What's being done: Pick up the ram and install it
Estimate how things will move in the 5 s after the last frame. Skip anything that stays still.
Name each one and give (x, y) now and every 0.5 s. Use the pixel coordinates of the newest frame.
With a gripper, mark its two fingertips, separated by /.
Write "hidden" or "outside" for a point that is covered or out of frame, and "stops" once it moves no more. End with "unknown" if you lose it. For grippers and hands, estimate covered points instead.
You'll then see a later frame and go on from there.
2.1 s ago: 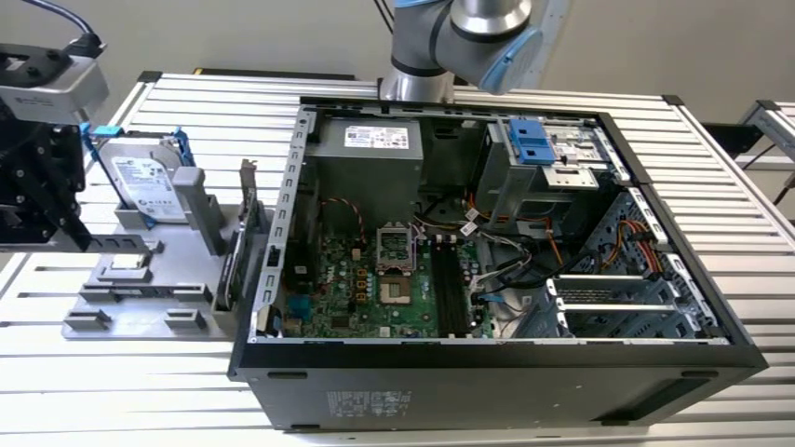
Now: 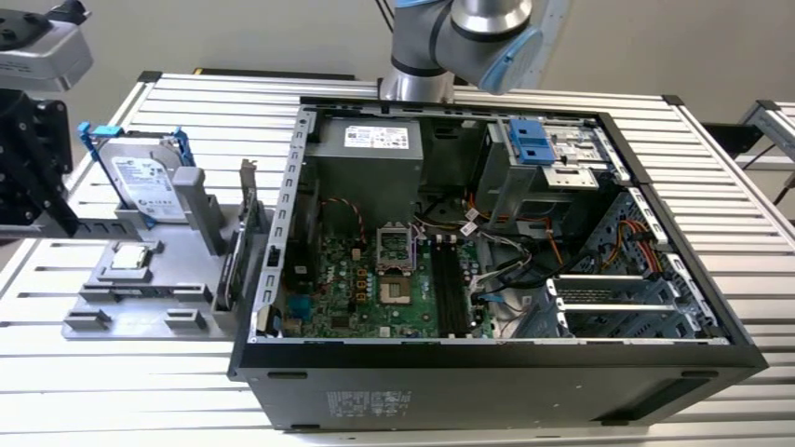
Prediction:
RAM stick: (56, 230) (52, 226) (48, 222) (45, 218) (40, 213) (35, 208) (30, 204) (26, 200) (22, 196) stops
gripper: (64, 232)/(64, 232) (61, 228)/(61, 228) (57, 224)/(57, 224) (53, 219)/(53, 219) (49, 214)/(49, 214) (45, 210)/(45, 210) (41, 205)/(41, 205) (38, 201)/(38, 201) stops

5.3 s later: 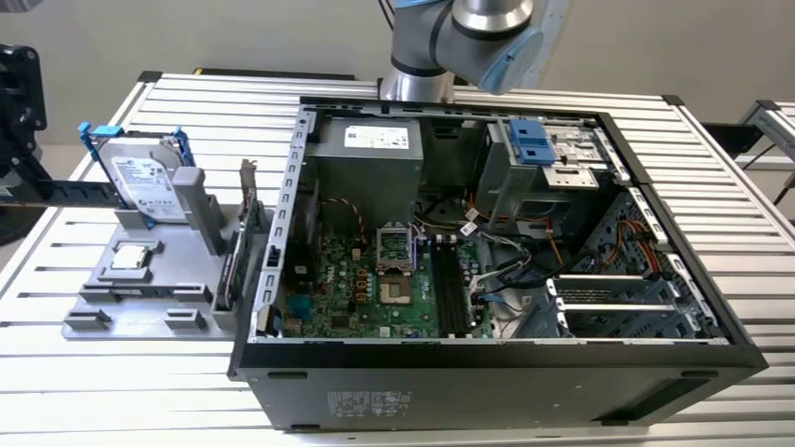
RAM stick: (24, 194) (30, 194) (36, 194) (43, 194) (50, 194) (57, 194) (64, 194) (72, 194) (79, 194) (87, 194) (95, 194)
gripper: (38, 196)/(38, 196) (43, 197)/(43, 197) (49, 197)/(49, 197) (57, 197)/(57, 197) (63, 197)/(63, 197) (70, 197)/(70, 197) (77, 197)/(77, 197) (85, 197)/(85, 197) (92, 197)/(92, 197) (100, 197)/(100, 197) (107, 197)/(107, 197)

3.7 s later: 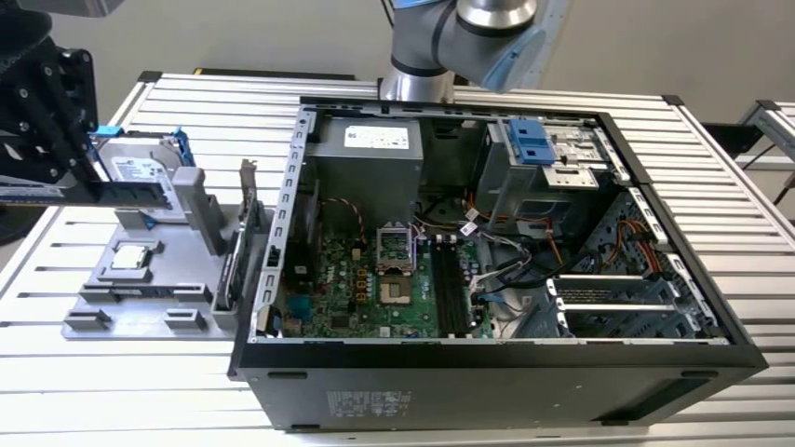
RAM stick: (75, 194) (82, 194) (90, 194) (98, 194) (106, 194) (113, 194) (120, 194) (127, 194) (135, 194) (144, 194) (152, 195)
gripper: (88, 197)/(88, 197) (95, 197)/(95, 197) (103, 197)/(103, 197) (110, 197)/(110, 197) (117, 197)/(117, 197) (124, 197)/(124, 197) (131, 198)/(131, 198) (138, 198)/(138, 198) (145, 198)/(145, 198) (155, 198)/(155, 198) (164, 198)/(164, 198)

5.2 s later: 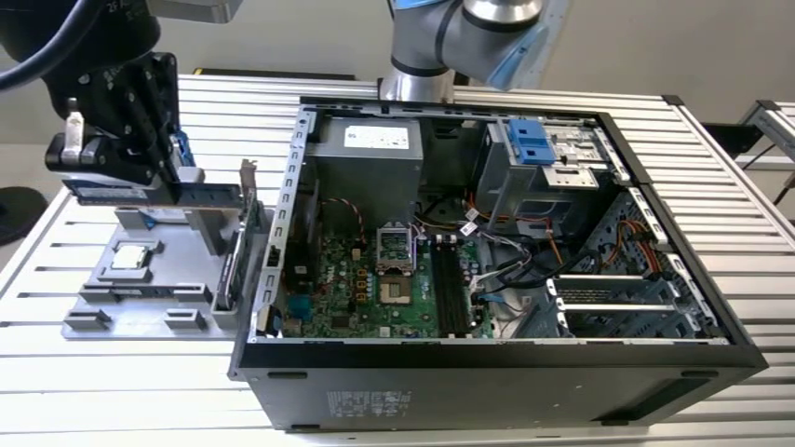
RAM stick: (155, 195) (165, 195) (174, 195) (183, 195) (193, 195) (201, 195) (209, 195) (217, 195) (226, 195) (235, 195) (244, 195)
gripper: (168, 198)/(168, 198) (178, 198)/(178, 198) (188, 198)/(188, 198) (197, 198)/(197, 198) (206, 198)/(206, 198) (215, 198)/(215, 198) (223, 199)/(223, 199) (232, 199)/(232, 199) (240, 199)/(240, 199) (250, 199)/(250, 199) (258, 199)/(258, 199)

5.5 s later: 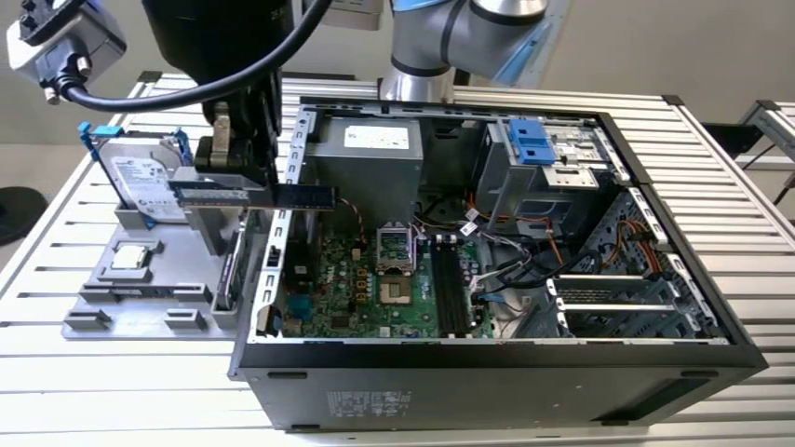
RAM stick: (253, 195) (263, 196) (272, 196) (280, 196) (289, 196) (298, 196) (308, 196) (318, 196) (326, 196) (335, 196) (343, 196)
gripper: (267, 199)/(267, 199) (276, 199)/(276, 199) (284, 199)/(284, 199) (293, 199)/(293, 199) (302, 199)/(302, 199) (311, 200)/(311, 200) (319, 200)/(319, 200) (329, 200)/(329, 200) (337, 200)/(337, 200) (346, 200)/(346, 200) (355, 200)/(355, 200)

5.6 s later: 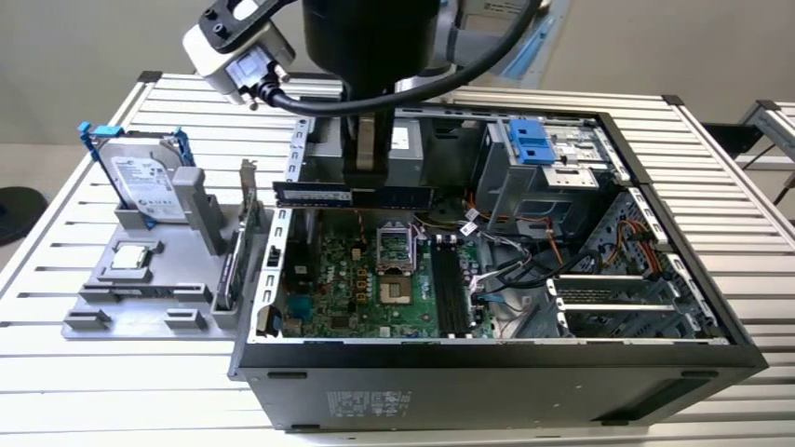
RAM stick: (354, 196) (363, 196) (373, 196) (381, 196) (391, 196) (401, 196) (411, 196) (421, 197) (430, 197) (440, 197) (450, 197)
gripper: (366, 200)/(366, 200) (375, 200)/(375, 200) (384, 200)/(384, 200) (393, 201)/(393, 201) (404, 201)/(404, 201) (413, 201)/(413, 201) (424, 201)/(424, 201) (433, 201)/(433, 201) (441, 201)/(441, 201) (449, 201)/(449, 201) (458, 201)/(458, 201)

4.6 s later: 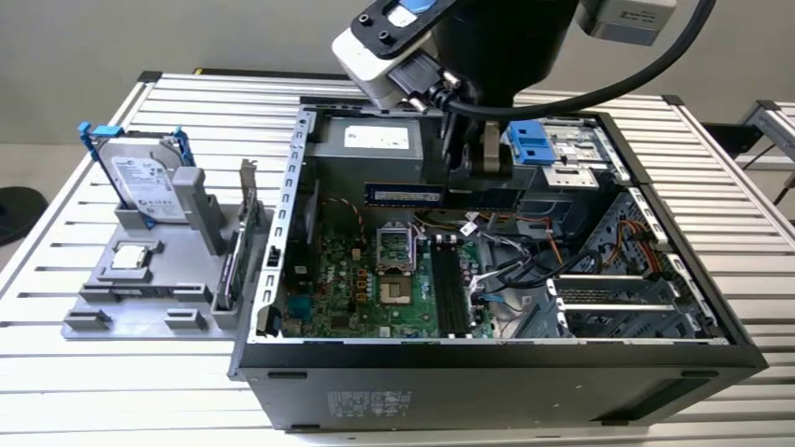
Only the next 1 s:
RAM stick: (442, 197) (452, 197) (461, 197)
gripper: (451, 201)/(451, 201) (460, 201)/(460, 201) (469, 201)/(469, 201)

